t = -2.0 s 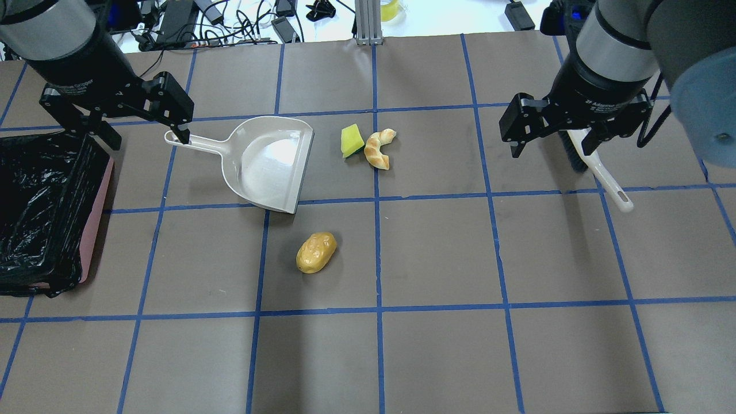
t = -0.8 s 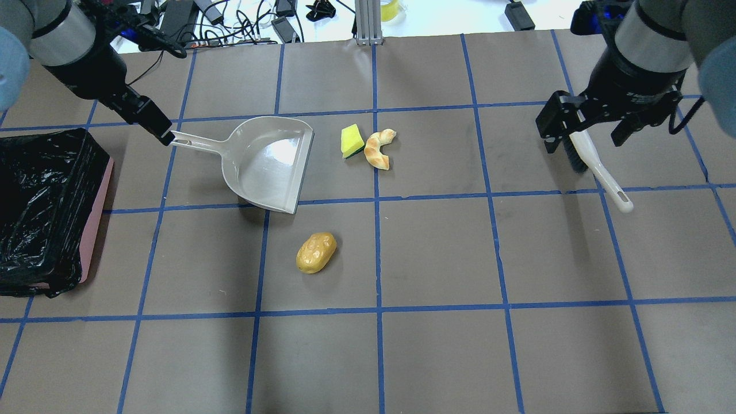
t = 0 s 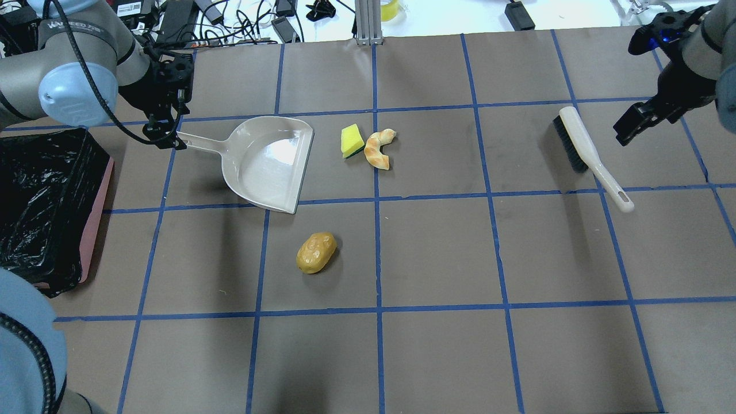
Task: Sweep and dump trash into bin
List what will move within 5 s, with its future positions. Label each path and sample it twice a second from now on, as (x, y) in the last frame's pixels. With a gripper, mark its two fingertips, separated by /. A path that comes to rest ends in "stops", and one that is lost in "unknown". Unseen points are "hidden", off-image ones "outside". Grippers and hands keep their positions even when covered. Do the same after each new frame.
white hand brush with black bristles: (589, 154) (589, 154) (589, 154) (589, 154) (588, 154) (586, 152) (591, 143) (549, 139) (501, 137) (441, 147) (408, 147)
robot's left gripper: (187, 117)/(184, 149) (198, 123)/(192, 153) (207, 131)/(201, 160) (212, 137)/(206, 166) (220, 140)/(215, 168) (227, 146)/(223, 175) (227, 158)/(226, 165) stops
robot's right gripper: (620, 142)/(666, 122) (618, 162)/(660, 141) (611, 173)/(650, 154) (600, 187)/(637, 170) (599, 194)/(626, 182) (606, 193)/(616, 189) (609, 186)/(620, 182) (590, 173)/(602, 169) (504, 178)/(516, 176) (438, 190)/(450, 189) (401, 190)/(412, 189)

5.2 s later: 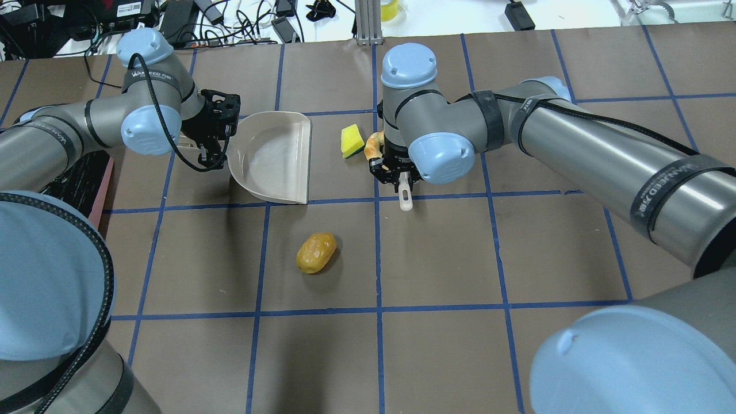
white dustpan: (259, 155) (259, 155) (259, 155) (259, 155) (258, 156) (251, 165) (241, 193) (237, 219) (233, 224) stops
white hand brush with black bristles: (400, 146) (365, 151) (330, 155) (307, 158) (297, 154) (333, 152) (363, 196) (359, 235) (339, 260) (319, 264) (275, 246)
yellow sponge piece: (352, 140) (327, 139) (301, 137) (276, 135) hidden (260, 148) (249, 174) (246, 198) (242, 202) (240, 202) hidden
small croissant: (378, 148) hidden hidden hidden hidden (272, 171) (263, 197) (260, 223) (254, 230) (252, 232) hidden
robot's left gripper: (229, 160)/(229, 163) (230, 160)/(229, 163) (230, 161)/(229, 164) (230, 161)/(230, 164) (230, 162)/(230, 165) (221, 167)/(220, 171) (209, 202)/(208, 206) (204, 225)/(203, 229) stops
robot's right gripper: (397, 190)/(409, 189) (374, 196)/(386, 196) (328, 199)/(339, 199) (281, 202)/(293, 204) (284, 192)/(297, 194) (327, 189)/(340, 190) (355, 236)/(368, 237) (344, 277)/(357, 280) (323, 303)/(336, 307) (297, 305)/(310, 310) (254, 281)/(266, 286)

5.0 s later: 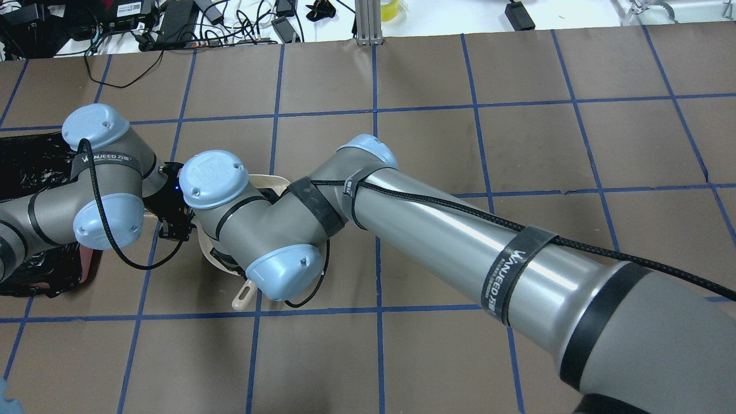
white dustpan: (233, 224) (228, 222) (226, 217) (224, 212) (206, 189) (180, 171) hidden hidden hidden hidden hidden
white hand brush with black bristles: (274, 245) (266, 243) (269, 243) (278, 244) (326, 208) (370, 180) (430, 159) (497, 142) (563, 125) (585, 131) (588, 138)
yellow sponge piece: hidden hidden hidden (231, 191) hidden (170, 160) hidden hidden hidden hidden hidden
small croissant: hidden hidden hidden hidden hidden (204, 168) hidden hidden hidden (31, 221) (38, 206)
yellow-brown potato: hidden hidden hidden hidden hidden (207, 147) hidden hidden hidden (72, 170) (72, 170)
robot's left gripper: (200, 227)/(199, 231) (196, 222)/(195, 225) (192, 216)/(191, 220) (198, 211)/(197, 215) (188, 204)/(188, 208) (117, 179)/(117, 182) outside outside outside outside outside
robot's right gripper: (253, 281)/(265, 286) (240, 276)/(252, 282) (240, 284)/(251, 289) (273, 278)/(285, 281) (322, 250)/(335, 251) (391, 221)/(405, 220) (460, 185)/(475, 182) (525, 164)/(540, 161) (576, 165)/(589, 163) (597, 176)/(610, 174) (594, 180)/(607, 178)

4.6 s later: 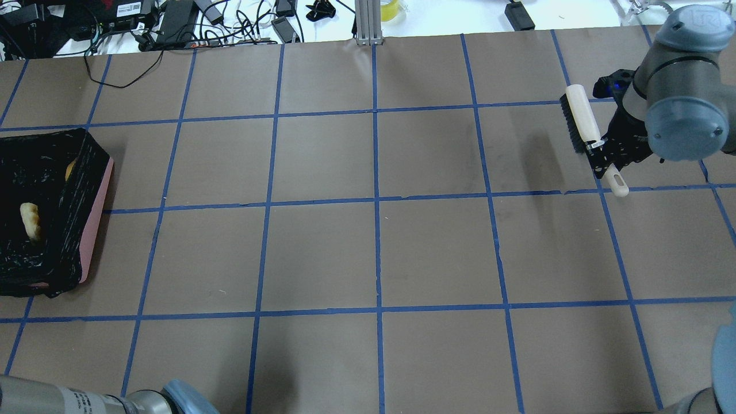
white dustpan: hidden hidden hidden hidden (6, 193) (18, 178) (40, 177) (68, 190) (106, 215) (137, 239) (137, 239)
white hand brush with black bristles: (589, 133) (588, 139) (588, 144) (588, 150) (589, 156) stops
small croissant: (31, 221) (40, 202) stops
robot's left gripper: outside outside outside outside outside outside outside outside (28, 151)/(28, 155) (70, 151)/(71, 156) (67, 181)/(88, 198)
robot's right gripper: (597, 176)/(610, 174) (593, 181)/(606, 180) (593, 183)/(605, 182) (591, 183)/(604, 183) (583, 181)/(619, 178) (587, 170)/(633, 168) (605, 145)/(660, 148) (588, 122)/(646, 129) (560, 122)/(618, 127) stops

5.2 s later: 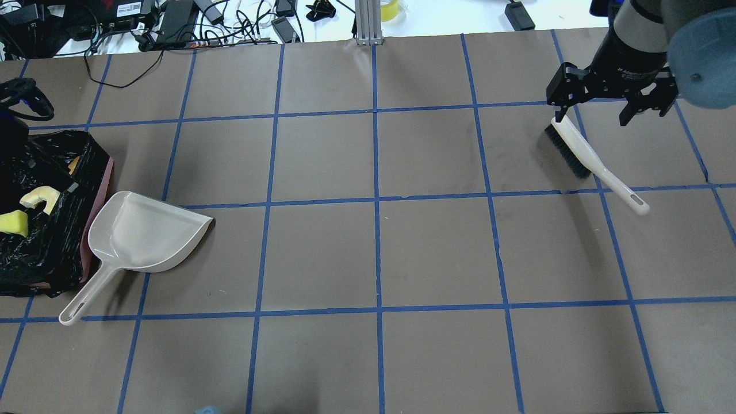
white dustpan: (137, 239) (137, 239) (137, 239) (137, 239) (136, 236) (132, 206) (139, 175) (211, 133) (234, 130) (244, 143) (253, 151)
robot's left gripper: (60, 202)/(88, 214) (82, 269)/(114, 273) (64, 292)/(98, 295) (78, 297)/(113, 299) (85, 295)/(112, 297) (91, 288)/(104, 289) (84, 205)/(96, 211) (158, 163)/(163, 173) (175, 148)/(176, 159) (184, 141)/(182, 152) (201, 141)/(198, 154)
robot's right gripper: (556, 119)/(615, 123) (547, 123)/(605, 126) (543, 125)/(601, 127) (543, 124)/(601, 125) (533, 121)/(593, 123) (509, 124)/(568, 124) stops

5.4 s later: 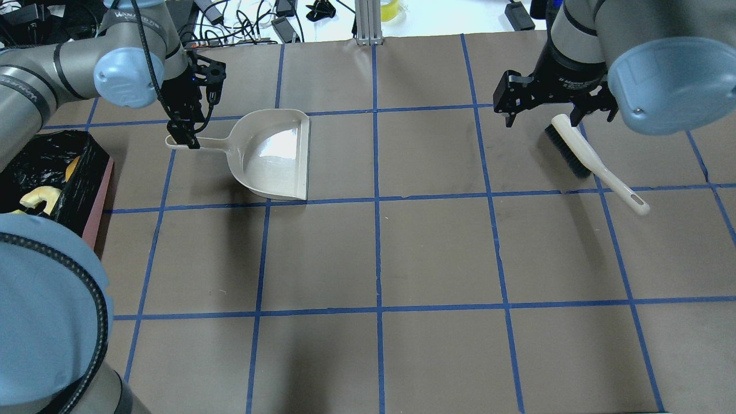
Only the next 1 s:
robot's left gripper: (201, 125)/(196, 149) (192, 108)/(199, 135) (211, 110)/(252, 129)

